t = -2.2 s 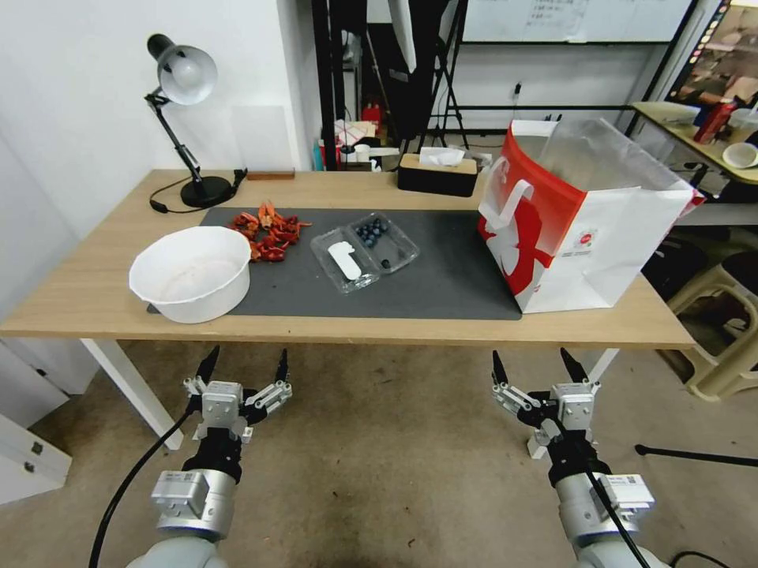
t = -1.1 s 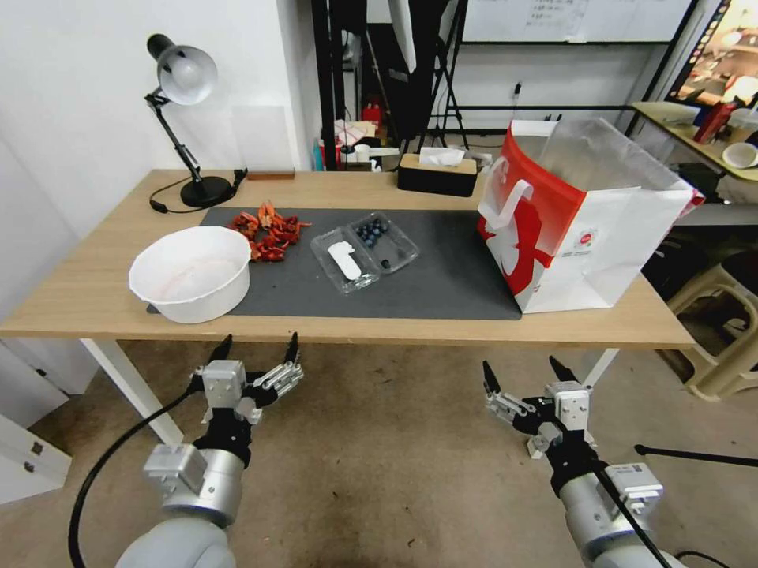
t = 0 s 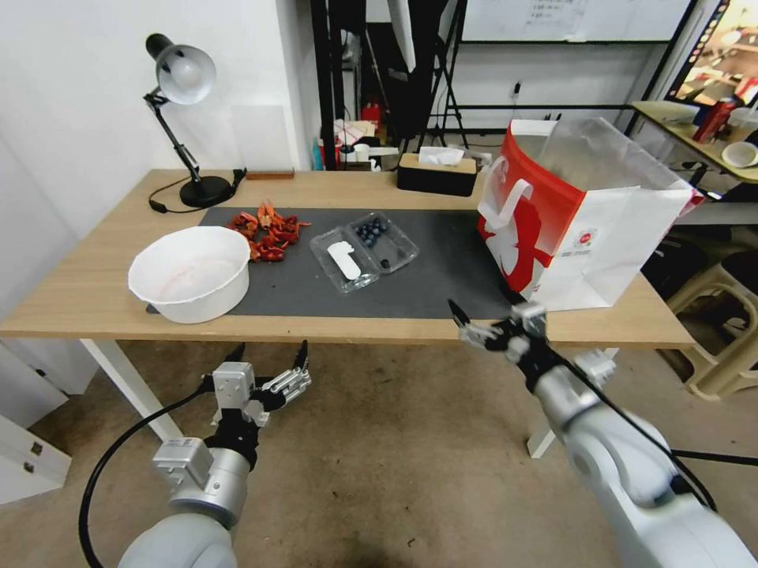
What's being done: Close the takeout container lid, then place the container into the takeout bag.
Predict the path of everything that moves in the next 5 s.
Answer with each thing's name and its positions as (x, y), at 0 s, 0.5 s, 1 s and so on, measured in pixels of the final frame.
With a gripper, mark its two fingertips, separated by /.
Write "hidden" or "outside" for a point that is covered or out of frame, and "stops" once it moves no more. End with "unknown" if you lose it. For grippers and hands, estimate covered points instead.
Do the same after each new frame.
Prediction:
robot's left gripper: (246, 345)/(306, 343) (238, 349)/(297, 345) (236, 352)/(294, 347) (236, 353)/(294, 347) (234, 352)/(292, 346) (233, 352)/(292, 346) (233, 350)/(291, 345) stops
robot's right gripper: (498, 285)/(450, 300) (448, 237)/(405, 249) (436, 222)/(396, 238) (430, 226)/(392, 241) (429, 232)/(392, 246) (431, 236)/(395, 250) (433, 240)/(396, 252) (438, 242)/(399, 253) (442, 245)/(402, 253) (444, 249)/(403, 257) (445, 257)/(403, 263)

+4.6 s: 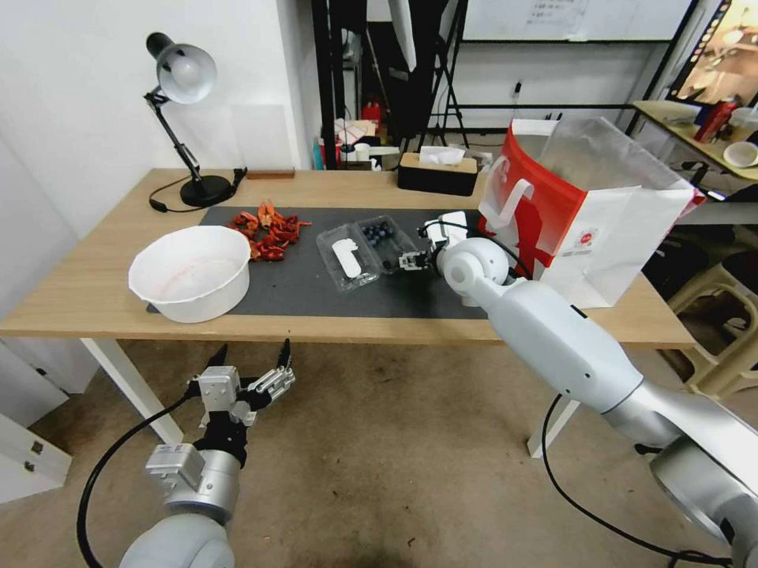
robot's left gripper: (229, 347)/(289, 341) (228, 346)/(288, 341) (227, 346)/(287, 341) (228, 345)/(288, 341) (227, 346)/(287, 341) (226, 345)/(287, 340) (227, 343)/(287, 338) (231, 342)/(292, 338) (240, 344)/(299, 340) (246, 347)/(304, 344) (257, 323)/(303, 306)
robot's right gripper: (444, 249)/(403, 257) (445, 259)/(403, 264) (446, 262)/(404, 267) (447, 270)/(404, 273) (444, 269)/(401, 272) (446, 242)/(402, 248) (460, 222)/(412, 227) (501, 258)/(449, 263) (549, 325)/(490, 331) (547, 349)/(488, 352) (524, 344)/(469, 350)

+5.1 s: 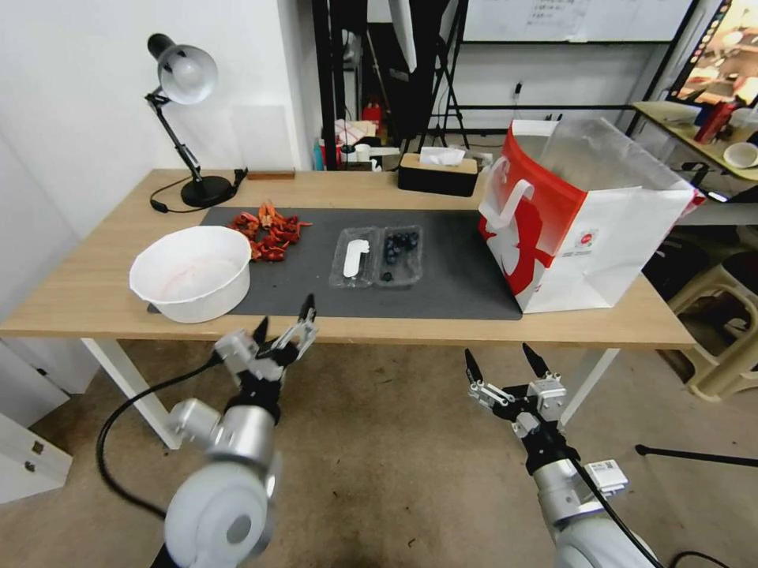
clear plastic clamshell container of blueberries: (377, 256) (377, 256) (377, 256) (377, 256) (377, 256) (377, 256) (379, 256) (387, 253) (395, 250) (401, 250) (402, 249)
robot's left gripper: (267, 319)/(310, 299) (333, 295)/(357, 258) (362, 287)/(388, 251) (362, 291)/(388, 257) (366, 289)/(392, 255) (366, 287)/(390, 252) (359, 283)/(380, 248) (364, 270)/(383, 236) (370, 256)/(392, 225) (381, 248)/(404, 217) (396, 251)/(421, 221)
robot's right gripper: (523, 345)/(468, 351) (522, 354)/(467, 360) (518, 357)/(465, 364) (521, 357)/(467, 365) (521, 359)/(467, 366) (521, 359)/(468, 367) (520, 362)/(467, 370) (520, 365)/(466, 373) (520, 365)/(467, 373) (521, 366)/(467, 375) (521, 370)/(467, 379)

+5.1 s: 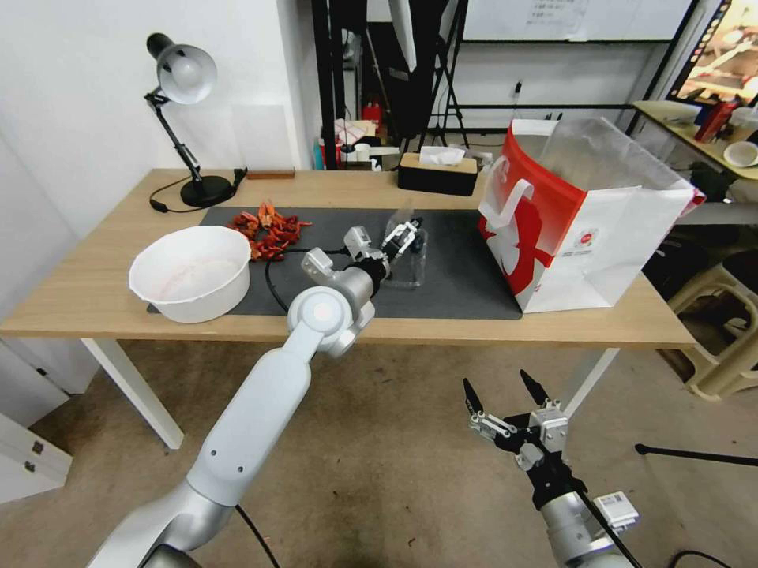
robot's left gripper: (400, 252)/(424, 220) (412, 255)/(428, 237) (414, 262)/(417, 260) (415, 266)/(415, 266) (414, 263)/(414, 263) (413, 262)/(413, 262) (411, 263)/(411, 263) (412, 264)/(412, 264) (413, 263)/(413, 263) (414, 263)/(414, 263) (407, 261)/(407, 260)
robot's right gripper: (520, 372)/(466, 381) (518, 372)/(463, 381) (536, 318)/(486, 321) (526, 266)/(498, 248) (475, 256)/(451, 227) (451, 255)/(423, 229) (439, 264)/(407, 241) (431, 266)/(399, 244) (426, 265)/(394, 244) (414, 265)/(398, 254) (412, 257)/(412, 257)

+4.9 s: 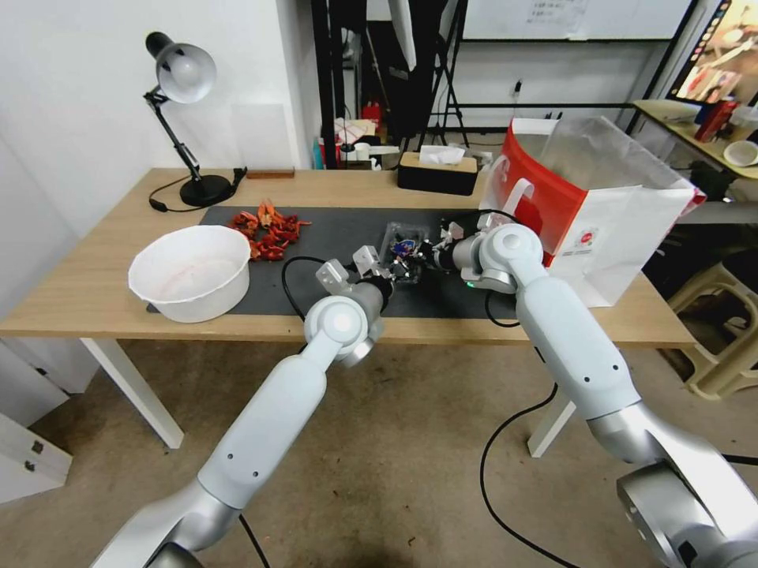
clear plastic clamshell container of blueberries: (403, 253) (406, 254) (417, 258) (415, 256) (415, 217) (438, 168) (552, 113) (621, 80) hidden hidden hidden
robot's left gripper: (410, 262)/(411, 262) (369, 262)/(370, 262) (301, 278)/(327, 278) (251, 314)/(302, 317) (241, 342)/(293, 341) (239, 350)/(291, 348) (236, 355)/(289, 352) stops
robot's right gripper: (411, 259)/(409, 257) (414, 258)/(414, 258) (425, 262)/(425, 262) (424, 258)/(424, 257) (420, 253)/(420, 253) (432, 165)/(432, 164) (583, 60)/(583, 60) (632, 103)/(632, 103) (621, 137)/(607, 123) (630, 139)/(596, 106) (619, 128)/(555, 137)

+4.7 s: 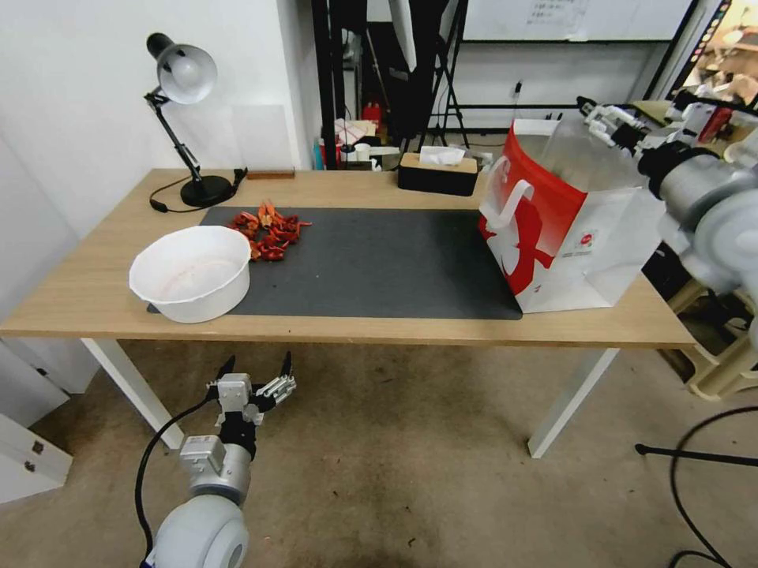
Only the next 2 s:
robot's right gripper: (631, 116)/(583, 94) (611, 149)/(545, 163) (605, 266)/(542, 276) (574, 339)/(517, 342) (563, 350)/(509, 350)

